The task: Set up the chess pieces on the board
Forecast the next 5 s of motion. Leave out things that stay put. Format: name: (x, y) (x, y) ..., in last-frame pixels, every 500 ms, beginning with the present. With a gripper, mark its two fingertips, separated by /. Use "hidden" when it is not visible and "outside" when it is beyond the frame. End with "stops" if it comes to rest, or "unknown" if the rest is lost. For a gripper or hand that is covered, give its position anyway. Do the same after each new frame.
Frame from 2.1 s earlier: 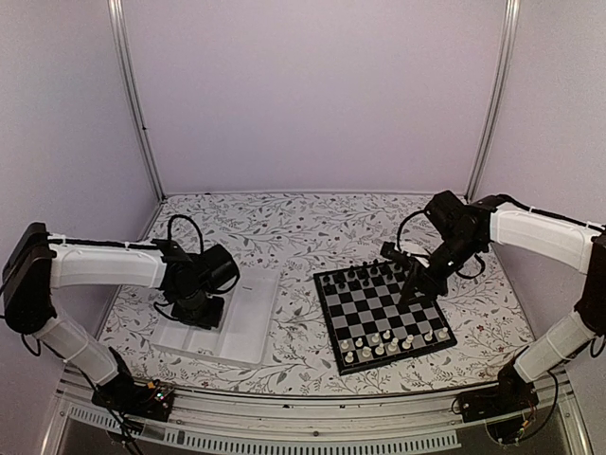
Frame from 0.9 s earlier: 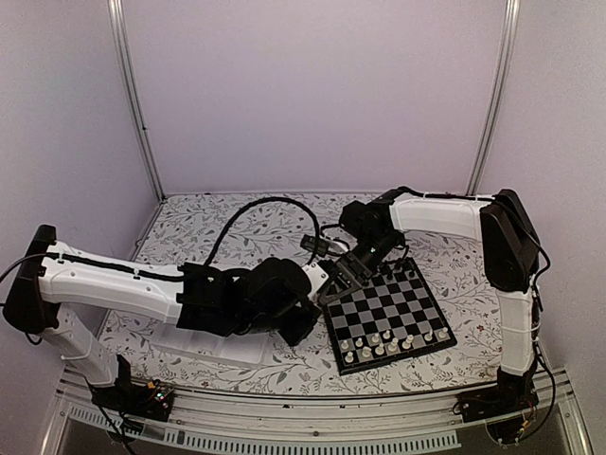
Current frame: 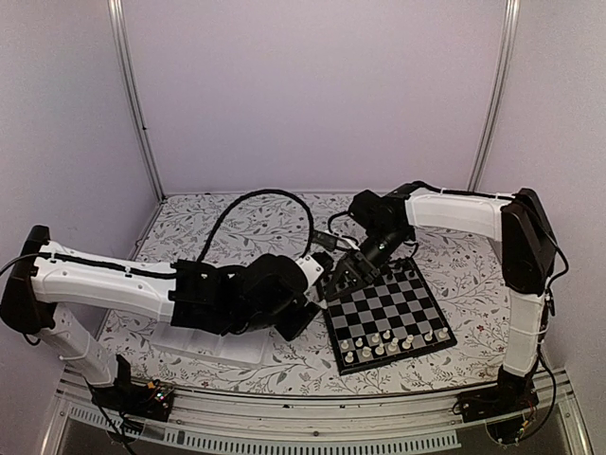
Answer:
white chess bishop: (322, 304) (373, 307) (421, 323) (424, 332) (419, 338) (419, 339) (419, 339) (419, 339) hidden hidden hidden
robot's left gripper: (302, 293)/(319, 310) (272, 266)/(298, 282) (288, 265)/(313, 280) (283, 268)/(308, 282) (280, 272)/(306, 286) (277, 274)/(303, 288) (293, 281)/(312, 295) (400, 328)/(407, 347) (425, 364)/(430, 382) (420, 373)/(425, 390) (418, 376)/(422, 391)
robot's right gripper: (329, 298)/(328, 297) (401, 288)/(401, 287) (431, 320)/(432, 317) (426, 334)/(426, 329) (422, 340)/(422, 335) (421, 339)/(420, 333) (422, 332)/(422, 317) (455, 266)/(463, 252) (461, 250)/(471, 243) (460, 246)/(470, 238) (460, 245)/(470, 238)

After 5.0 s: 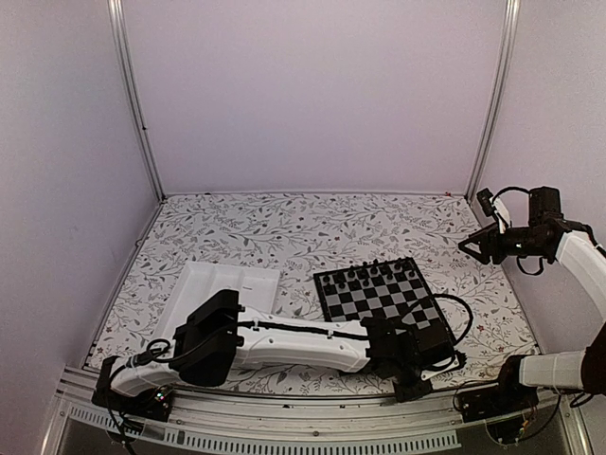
white chess knight: hidden hidden hidden hidden hidden hidden hidden hidden (419, 265) (433, 307) (435, 330)
robot's left gripper: (418, 376)/(422, 391) (418, 376)/(422, 388) (421, 377)/(423, 383) (420, 344)/(423, 351) (406, 264)/(410, 269) (407, 259)/(412, 264) (407, 262)/(412, 268) (406, 263)/(411, 268) (383, 269)/(398, 285) (344, 268)/(362, 281) (333, 262)/(351, 273)
robot's right gripper: (460, 245)/(470, 238) (460, 246)/(470, 239) (460, 246)/(470, 239) (463, 226)/(471, 220) (445, 238)/(445, 238) (423, 254)/(421, 255) (418, 257)/(416, 258) (416, 259)/(416, 259) (419, 259)/(419, 258) (438, 309)/(438, 307) (438, 327)/(438, 325)

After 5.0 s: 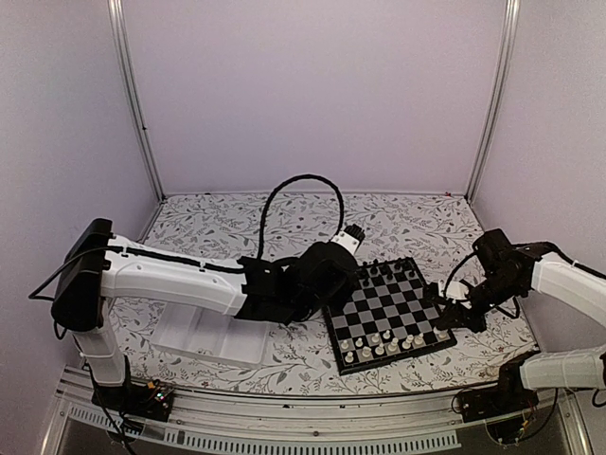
white chess pawn: hidden hidden hidden hidden hidden hidden (228, 289) hidden hidden (218, 311) hidden
robot's left gripper: (333, 262)/(351, 273) (331, 264)/(350, 275) (330, 265)/(348, 276) (319, 272)/(337, 282) (220, 272)/(236, 274) (217, 275)/(227, 277) (223, 281)/(232, 283) (224, 286)/(229, 287) (214, 296)/(221, 297) (209, 302)/(217, 303) (214, 308)/(224, 309)
robot's right gripper: (439, 326)/(438, 325) (434, 331)/(434, 329) (431, 334)/(431, 332) (430, 327)/(429, 316) (420, 290)/(421, 277) (416, 289)/(417, 278) (416, 289)/(418, 277) (416, 289)/(417, 277) (410, 289)/(411, 278) (405, 291)/(405, 280) (401, 292)/(401, 281)

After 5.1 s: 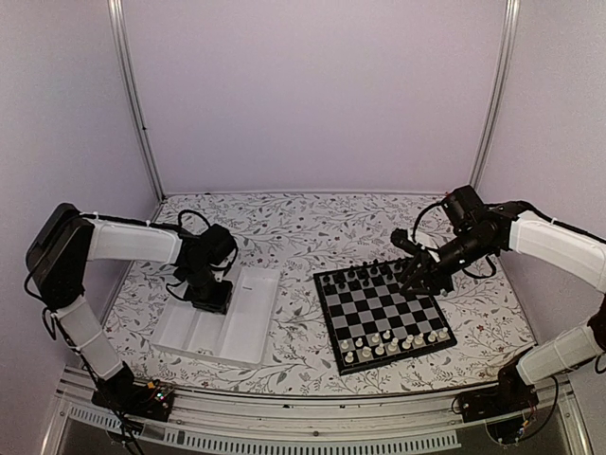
white chess pawn: hidden hidden hidden hidden hidden hidden (388, 279) (418, 314) (407, 326) (401, 333) (401, 333)
robot's left gripper: (215, 310)/(225, 312) (216, 311)/(221, 312) (259, 277)/(263, 280) (330, 271)/(334, 275) (339, 267)/(343, 271) (327, 265)/(342, 279) (306, 262)/(322, 278) (298, 264)/(314, 279) (289, 266)/(306, 280) (279, 268)/(296, 281) (277, 269)/(294, 281)
robot's right gripper: (401, 293)/(401, 282) (399, 293)/(399, 282) (369, 233)/(369, 224) (345, 263)/(342, 261) (343, 265)/(342, 265) (348, 269)/(347, 269) (397, 271)/(398, 270) (418, 313)/(418, 311) (407, 324)/(407, 322) (400, 330)/(400, 328) (399, 338)/(400, 325)

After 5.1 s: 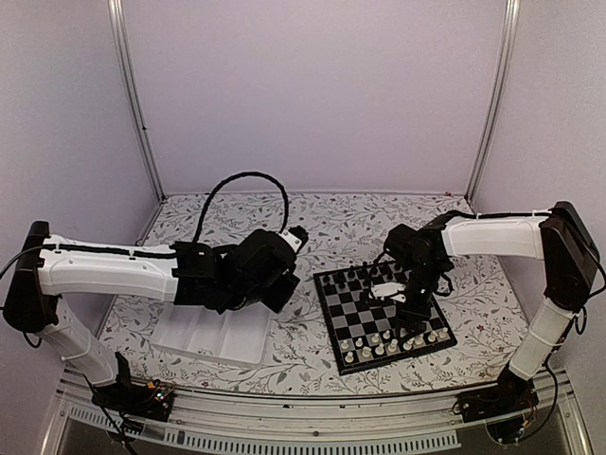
robot's left gripper: (277, 269)/(294, 282) (241, 277)/(268, 292) (248, 289)/(270, 304) (254, 289)/(276, 303) (253, 289)/(276, 303) (253, 289)/(276, 302) (253, 290)/(275, 303) (251, 293)/(274, 306) (219, 313)/(238, 320) (189, 338)/(206, 340) (200, 349)/(211, 351)
robot's right gripper: (399, 342)/(400, 321) (383, 307)/(386, 275) (412, 232)/(423, 206) (403, 340)/(400, 326) (393, 349)/(389, 336) (391, 348)/(391, 345) (394, 346)/(393, 343) (395, 346)/(394, 341) (388, 331)/(385, 317) (378, 323)/(375, 310) (376, 324)/(373, 311)

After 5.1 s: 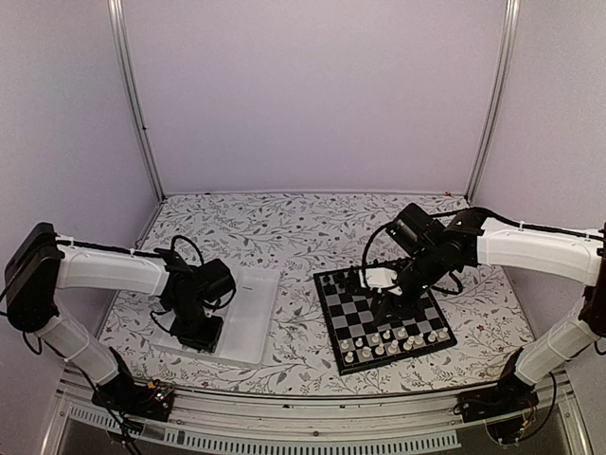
white chess pawn: (205, 352) (203, 348) (202, 348) (202, 348) (201, 348) (200, 347) (195, 347) (192, 346) (192, 346) hidden (209, 344)
robot's left gripper: (202, 348)/(211, 350) (209, 320)/(213, 321) (195, 332)/(208, 335) (191, 341)/(204, 345) (194, 338)/(199, 339) (203, 325)/(216, 329) (191, 350)/(206, 358) (196, 340)/(203, 344) (188, 353)/(195, 358) (206, 338)/(210, 340) (210, 329)/(214, 331)

